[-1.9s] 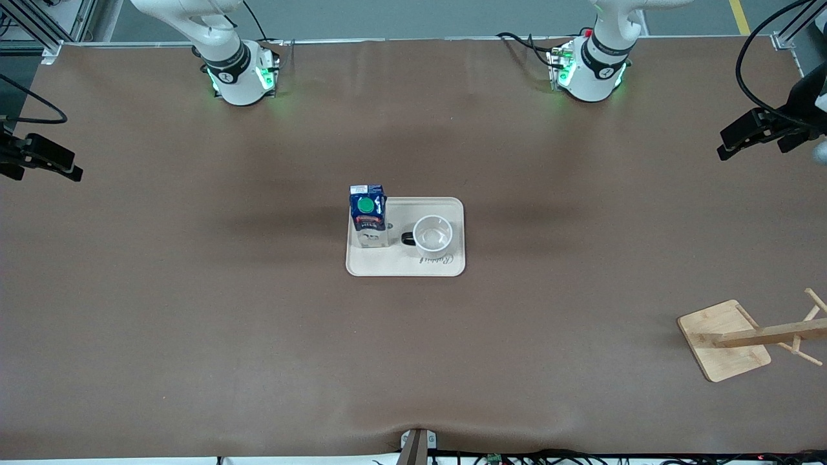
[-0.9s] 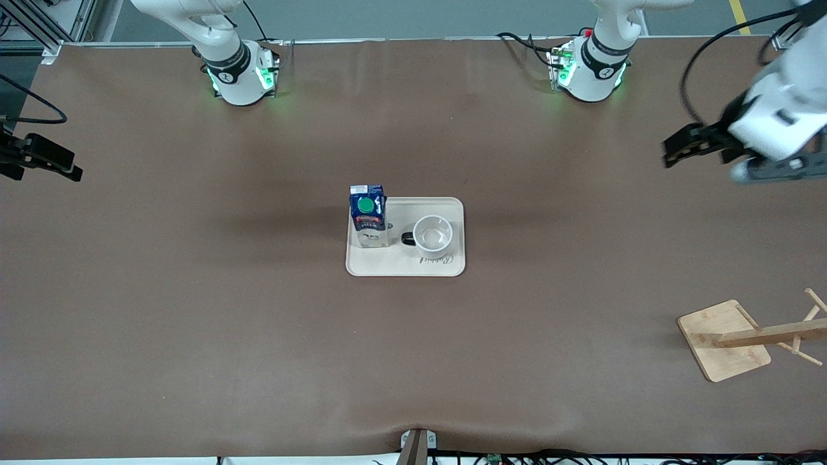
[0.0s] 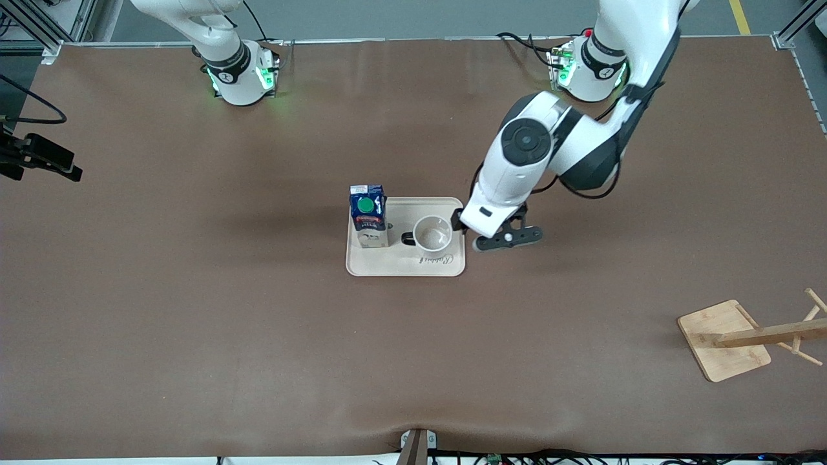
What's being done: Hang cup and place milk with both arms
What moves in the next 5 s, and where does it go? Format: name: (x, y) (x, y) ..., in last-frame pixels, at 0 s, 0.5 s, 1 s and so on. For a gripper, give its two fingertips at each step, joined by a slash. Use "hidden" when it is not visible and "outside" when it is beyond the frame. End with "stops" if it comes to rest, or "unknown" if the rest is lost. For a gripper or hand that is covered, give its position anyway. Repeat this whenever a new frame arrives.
white smiley mug: (432, 236) (432, 236) (432, 236) (432, 247) (520, 263) (613, 264) (679, 256) (721, 250) (762, 243) (788, 244) (799, 250)
robot's left gripper: (465, 230)/(501, 223) (445, 234)/(472, 230) (446, 234)/(455, 233) (450, 242)/(452, 242) (528, 259)/(530, 258) (631, 253)/(633, 250) (703, 233)/(704, 231) (764, 213)/(764, 211) (788, 216)/(788, 214) (795, 225)/(795, 223) (809, 230)/(809, 228)
robot's right gripper: (24, 175)/(78, 176) (24, 176)/(79, 176) (28, 177)/(82, 178) (64, 186)/(112, 183) (139, 191)/(186, 184) (226, 196)/(272, 188) (305, 198)/(347, 195) (345, 199)/(385, 194) (339, 205)/(379, 199) (353, 201)/(392, 196) (346, 207)/(385, 202)

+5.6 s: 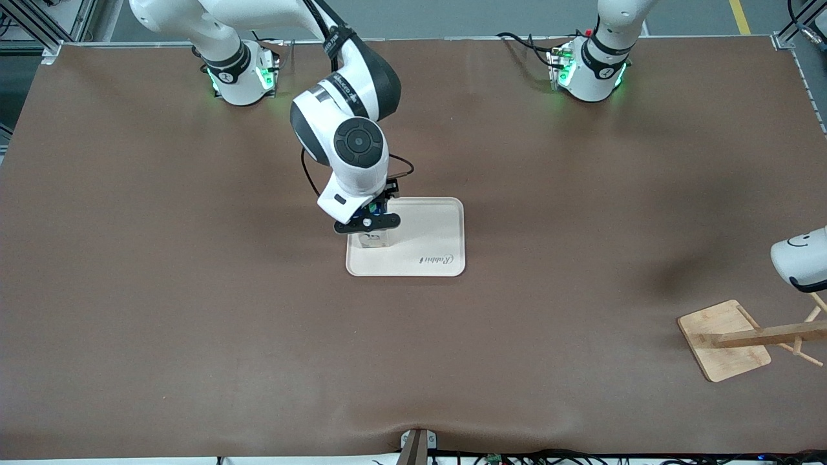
white smiley mug: (813, 257) (814, 266) (790, 289) (785, 304) (781, 316) (783, 310) stops
blue and white milk carton: (370, 217) (370, 217) (370, 217) (320, 216) (268, 219) (196, 243) (163, 249) (168, 238) (166, 234) (167, 228) (168, 226)
robot's left gripper: (819, 240)/(819, 238) (819, 248)/(818, 246) (818, 253)/(815, 248) outside/(816, 240) (789, 256)/(806, 229) (757, 224)/(797, 201) (770, 195)/(815, 173) (750, 177)/(803, 158) (742, 177)/(798, 163) (738, 163)/(791, 151) (732, 167)/(785, 156)
robot's right gripper: (344, 203)/(383, 198) (348, 203)/(387, 199) (353, 204)/(386, 201) (340, 195)/(368, 193) (233, 206)/(264, 208) (135, 240)/(163, 241) (124, 241)/(149, 241) (129, 231)/(154, 231) (126, 228)/(153, 229) (116, 234)/(154, 235) (111, 271)/(151, 270)

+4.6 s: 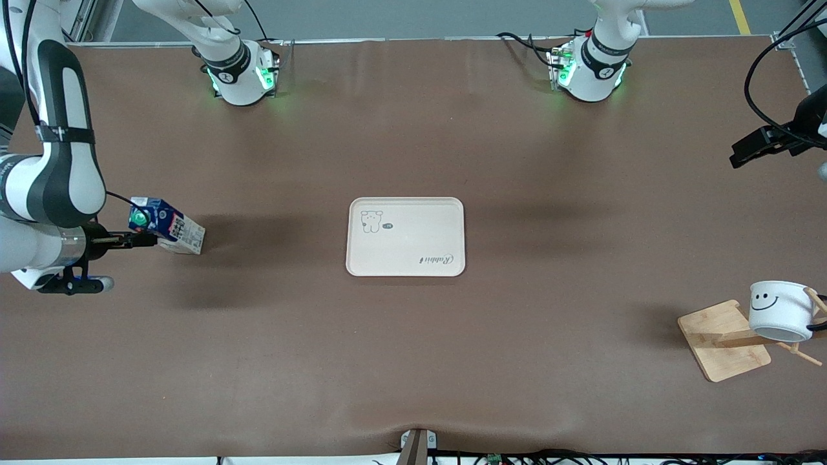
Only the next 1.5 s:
robot's right gripper: (115, 239)/(153, 238) (107, 285)/(149, 283) (96, 305)/(147, 298) (50, 219)/(107, 211)

